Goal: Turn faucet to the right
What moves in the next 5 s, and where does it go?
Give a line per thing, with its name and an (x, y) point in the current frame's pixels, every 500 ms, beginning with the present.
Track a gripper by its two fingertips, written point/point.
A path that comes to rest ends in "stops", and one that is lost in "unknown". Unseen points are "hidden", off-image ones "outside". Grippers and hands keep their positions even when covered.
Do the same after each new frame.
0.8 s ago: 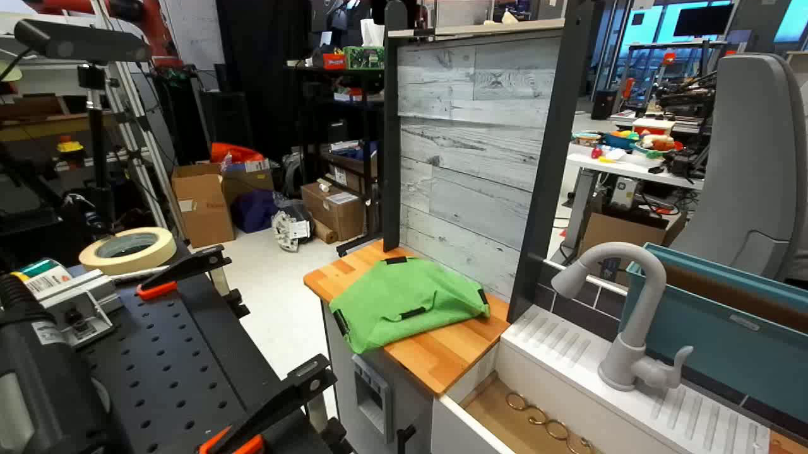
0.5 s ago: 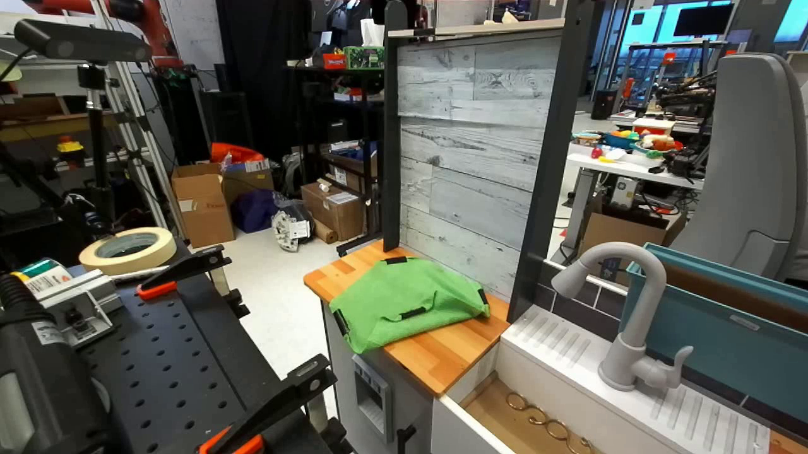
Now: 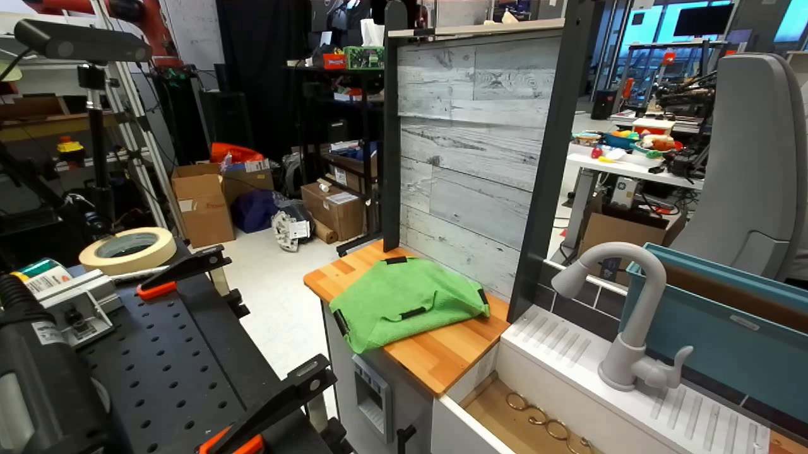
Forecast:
gripper: outside outside (471, 145)/(418, 113) (552, 223)/(510, 178) (605, 273)/(579, 219) (605, 290)/(588, 239) (596, 268)/(584, 223) (606, 279)/(594, 233) (603, 284)/(594, 249) (597, 266)/(594, 255) (597, 275)/(591, 263)

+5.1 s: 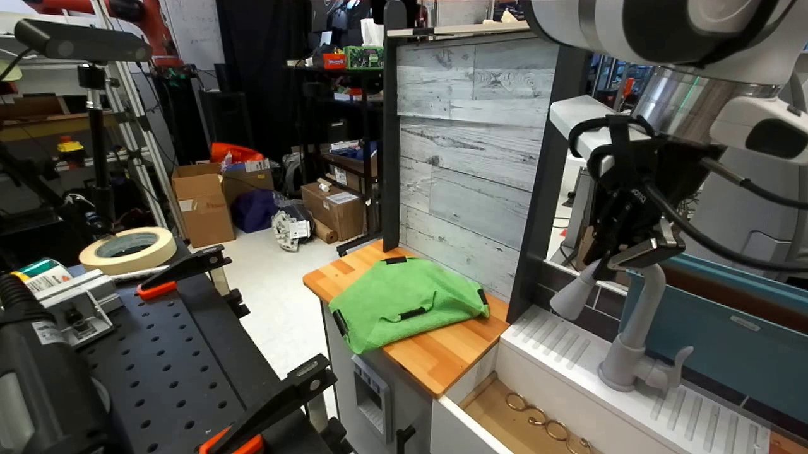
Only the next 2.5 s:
gripper: (599, 277)/(591, 265) (611, 283)/(601, 272) (616, 285)/(606, 273) (629, 301)/(606, 274) (651, 324)/(605, 277) (647, 317)/(595, 270)

